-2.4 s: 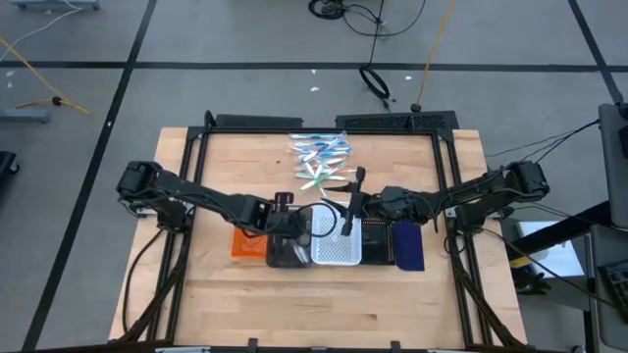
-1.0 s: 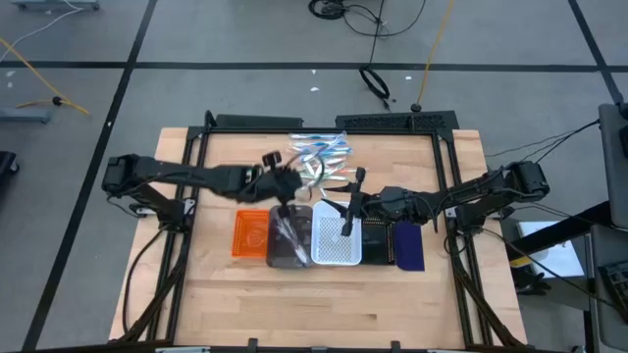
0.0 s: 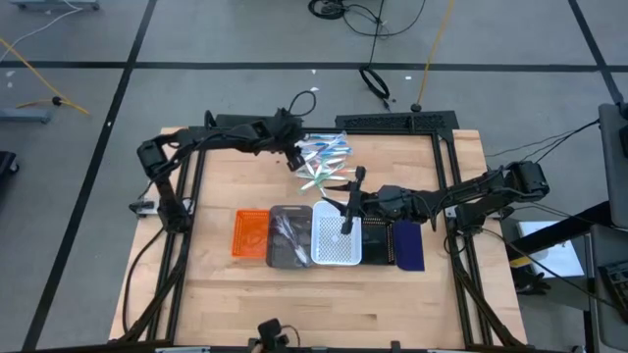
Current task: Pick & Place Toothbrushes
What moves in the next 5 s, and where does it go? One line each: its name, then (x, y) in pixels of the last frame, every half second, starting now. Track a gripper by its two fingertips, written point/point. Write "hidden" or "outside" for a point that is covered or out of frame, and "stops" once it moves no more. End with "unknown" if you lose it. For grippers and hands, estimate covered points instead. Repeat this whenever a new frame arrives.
blue wrapped toothbrush: (322, 150) (321, 151) (321, 153) (320, 166) (320, 179) (323, 185) (328, 186) (334, 187) (359, 213) (375, 237) (386, 250)
robot's left gripper: (298, 142)/(302, 150) (303, 149)/(306, 156) (305, 153)/(305, 153) (300, 152)/(300, 152) (305, 172)/(305, 172) (311, 182)/(311, 182) (314, 184)/(314, 184) (308, 174)/(309, 180) (300, 166)/(302, 175) (298, 167)/(300, 176) (295, 169)/(298, 178)
robot's right gripper: (322, 197)/(324, 189) (322, 194)/(325, 186) (323, 193)/(325, 185) (323, 193)/(325, 185) (325, 186)/(327, 178) (326, 190)/(329, 182) (326, 191)/(327, 188) (331, 187)/(332, 185) (349, 207)/(350, 206) (363, 237)/(363, 236) (382, 248)/(383, 246)

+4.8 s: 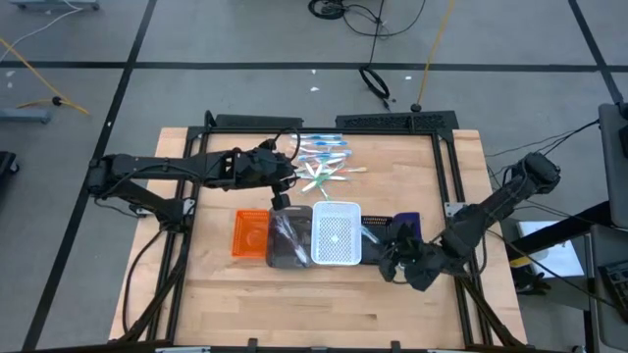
blue wrapped toothbrush: (383, 249) (390, 251) (394, 247) (391, 244) (388, 244) (386, 244) (390, 246) (391, 244) (390, 227) (377, 228) (376, 233)
robot's right gripper: (373, 245)/(373, 244) (387, 250)/(388, 248) (389, 245)/(390, 244) (386, 244)/(388, 243) (380, 242)/(383, 239) (380, 242)/(384, 240) (376, 245)/(382, 240) (378, 237)/(378, 236) (370, 208)/(370, 208) (356, 220)/(356, 220) (364, 226)/(364, 223)

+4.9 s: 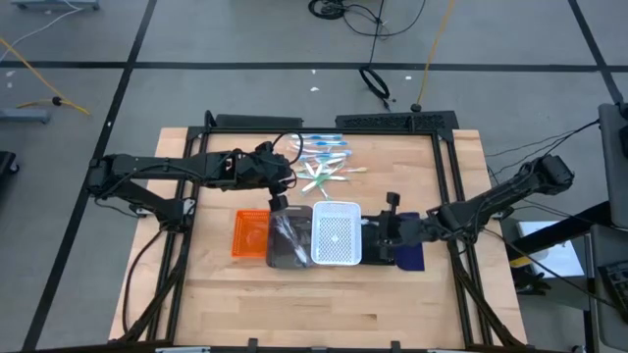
green wrapped toothbrush: (323, 177) (323, 177) (323, 177) (323, 177) (323, 177) (323, 177) (322, 175) (322, 173) (322, 171) (321, 167) (320, 163)
robot's left gripper: (293, 171)/(295, 179) (294, 170)/(296, 178) (294, 170)/(296, 178) (294, 170)/(296, 178) (294, 170)/(297, 178) (294, 167)/(297, 175) (294, 167)/(297, 175) (295, 167)/(297, 175) (295, 167)/(297, 175) (299, 164)/(301, 172) (313, 153)/(316, 161)
robot's right gripper: (362, 223)/(363, 221) (365, 234)/(365, 222) (367, 245)/(366, 233) (363, 214)/(366, 204) (359, 180)/(363, 171) (345, 168)/(347, 159) (338, 171)/(339, 163) (343, 169)/(343, 169) (339, 167)/(339, 167) (343, 154)/(343, 154) (341, 163)/(341, 163)

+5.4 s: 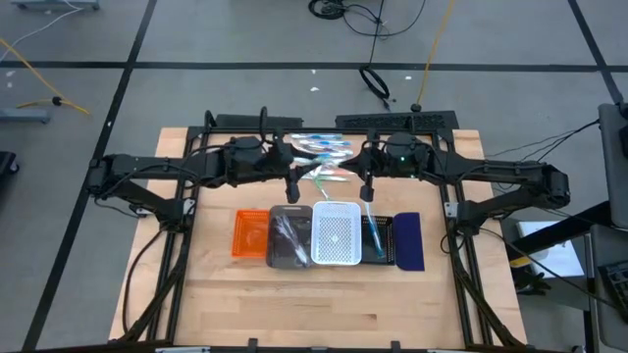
green wrapped toothbrush: (320, 160) (317, 172) (315, 192) (324, 221) (329, 226) (332, 235) stops
robot's left gripper: (319, 156)/(321, 163) (319, 165)/(320, 168) (318, 193)/(319, 195) (331, 218)/(331, 220) (333, 214)/(334, 218) (331, 210)/(333, 220) (320, 175)/(324, 185) (306, 153)/(310, 161) (312, 166)/(315, 172) (313, 172)/(317, 177) (315, 177)/(319, 182)
robot's right gripper: (339, 165)/(339, 165) (339, 167)/(339, 165) (344, 163)/(345, 155) (348, 163)/(350, 155) (349, 166)/(351, 158) stops

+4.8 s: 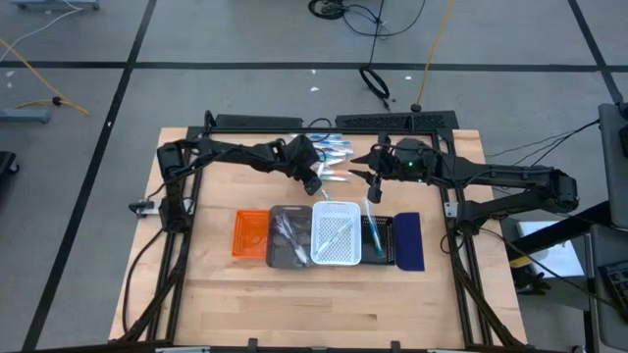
green wrapped toothbrush: (322, 166) (321, 163) (322, 155) (330, 145) (339, 138) (341, 143) (342, 151) (342, 169) (340, 201) (338, 224) (333, 232)
robot's left gripper: (315, 175)/(319, 181) (313, 178)/(314, 179) (305, 169)/(305, 169) (306, 162)/(306, 162) (316, 159)/(316, 159) (317, 165)/(317, 165) (322, 172)/(322, 173) (317, 173)/(319, 178) (300, 174)/(302, 179) (295, 160)/(298, 166) (293, 156)/(296, 161)
robot's right gripper: (349, 170)/(350, 162) (349, 171)/(350, 163) (349, 170)/(351, 162) (349, 169)/(351, 162) (345, 152)/(348, 145) (348, 146)/(349, 140) (350, 142)/(351, 141) (348, 150)/(348, 150) (345, 198)/(345, 198) (345, 216)/(345, 216) (338, 220)/(338, 219)

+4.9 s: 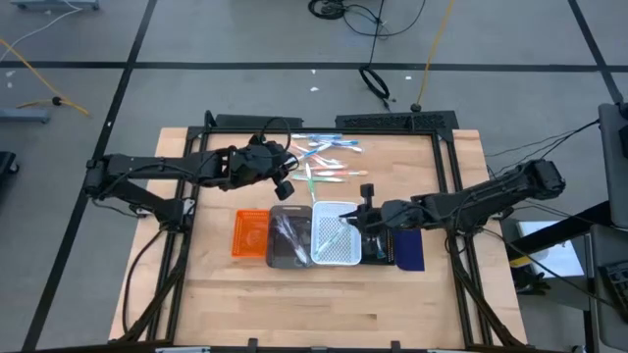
blue wrapped toothbrush: (314, 151) (314, 151) (314, 151) (314, 151) (314, 151) (314, 151) (314, 151) (315, 148) (321, 144) (331, 154) (338, 166)
robot's left gripper: (294, 156)/(296, 161) (292, 156)/(295, 161) (292, 152)/(294, 157) (300, 146)/(303, 150) (300, 154)/(303, 158) (298, 154)/(302, 160) (294, 161)/(297, 165) (293, 159)/(294, 161) (301, 158)/(302, 160) (316, 167)/(317, 169) (321, 174)/(321, 176)
robot's right gripper: (339, 218)/(339, 218) (336, 221)/(336, 219) (336, 227)/(335, 217) (337, 216)/(338, 205) (342, 199)/(344, 189) (342, 198)/(344, 188) (342, 198)/(344, 188) (342, 198)/(344, 188) (342, 193)/(345, 184) (334, 180)/(337, 171) (332, 175)/(336, 166)

